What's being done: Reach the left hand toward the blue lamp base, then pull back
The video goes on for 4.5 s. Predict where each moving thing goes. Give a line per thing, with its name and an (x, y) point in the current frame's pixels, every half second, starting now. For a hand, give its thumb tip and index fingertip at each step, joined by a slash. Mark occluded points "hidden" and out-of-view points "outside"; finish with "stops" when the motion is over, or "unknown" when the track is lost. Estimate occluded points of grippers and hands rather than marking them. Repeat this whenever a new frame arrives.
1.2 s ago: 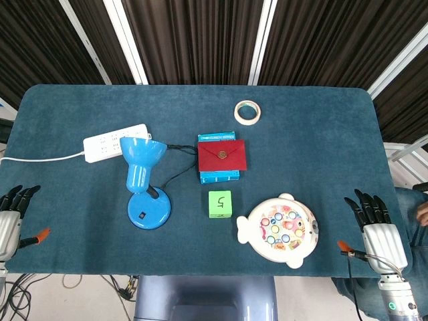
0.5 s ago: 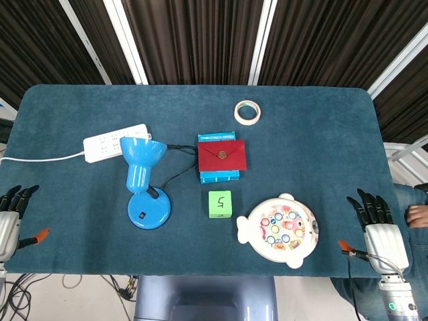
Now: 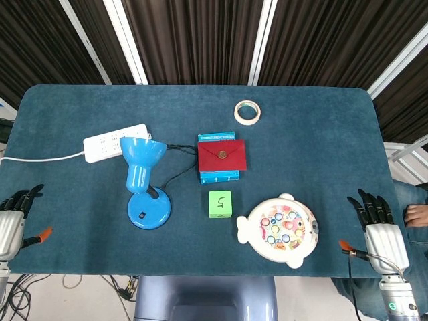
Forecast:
left robot hand: (52, 228)/(43, 185) (78, 228)/(83, 196) (108, 238)/(121, 207) (123, 242)/(138, 213) (127, 241)/(143, 214) (128, 243)/(144, 215) (128, 242)/(143, 213) (116, 235)/(127, 204) (75, 227)/(72, 186) (50, 231)/(40, 187)
right robot hand: (340, 241)/(348, 197) (341, 240)/(351, 196) (343, 239)/(354, 195) (345, 238)/(356, 195) (345, 238)/(357, 195) (345, 238)/(358, 194) (346, 237)/(359, 194) (345, 238)/(359, 194) (343, 239)/(356, 195) (342, 239)/(354, 195)
human hand: (410, 205)/(405, 211) (417, 203)/(412, 209) (412, 205)/(406, 211) (410, 212)/(404, 217) (416, 234)/(409, 240) (421, 259)/(415, 263) (419, 249)/(412, 253) (410, 214)/(404, 220) (409, 204)/(403, 210) (411, 200)/(405, 206)

